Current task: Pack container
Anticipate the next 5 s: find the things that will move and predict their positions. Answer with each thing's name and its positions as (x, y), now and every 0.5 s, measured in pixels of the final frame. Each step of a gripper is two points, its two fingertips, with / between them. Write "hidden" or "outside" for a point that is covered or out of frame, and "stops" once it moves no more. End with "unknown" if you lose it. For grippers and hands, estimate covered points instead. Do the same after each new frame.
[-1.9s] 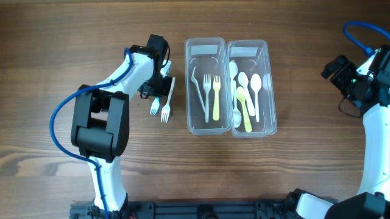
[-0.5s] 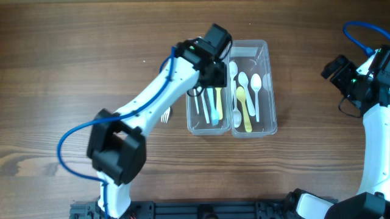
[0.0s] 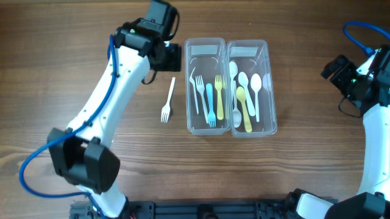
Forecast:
white plastic fork: (168, 101) (168, 101) (168, 101) (168, 101) (172, 101) (188, 99) (204, 97) (211, 96) stops
robot's left gripper: (155, 63)/(176, 64) (155, 91)/(169, 93) (160, 92)/(174, 96) (168, 99)/(174, 100) (168, 102)/(168, 102) (183, 71)/(183, 71) (209, 82)/(215, 82) (181, 52)/(206, 50) (116, 40)/(152, 40) (46, 83)/(99, 78) (19, 105)/(74, 91)
robot's right gripper: (327, 66)/(350, 87) (327, 66)/(350, 87) (327, 66)/(350, 87) (327, 66)/(350, 87) (327, 66)/(350, 87) (327, 66)/(350, 87) (327, 66)/(350, 87) (327, 66)/(350, 87) (330, 56)/(351, 78) (318, 63)/(353, 59) (273, 92)/(307, 76)

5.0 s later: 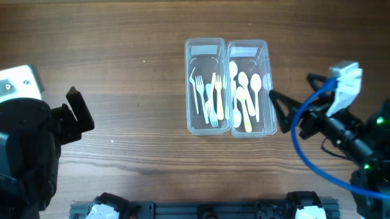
robot's left gripper: (19, 105)/(74, 91) (34, 80)/(88, 70) (43, 91)/(97, 87) stops
robot's right gripper: (273, 92)/(307, 76) (290, 87)/(335, 74) (294, 87)/(340, 76) (293, 92)/(338, 82) (292, 97)/(337, 84) (300, 96)/(347, 85) (286, 113)/(325, 106) (275, 125)/(308, 120) (273, 126)/(305, 123) (281, 124)/(313, 124) (281, 124)/(313, 124)

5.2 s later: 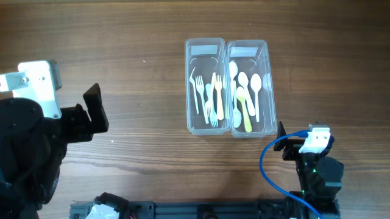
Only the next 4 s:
robot's left gripper: (44, 92)/(97, 88) (28, 100)/(80, 89) (49, 107)/(91, 96) (75, 121)/(110, 111) (88, 129)/(117, 119) stops

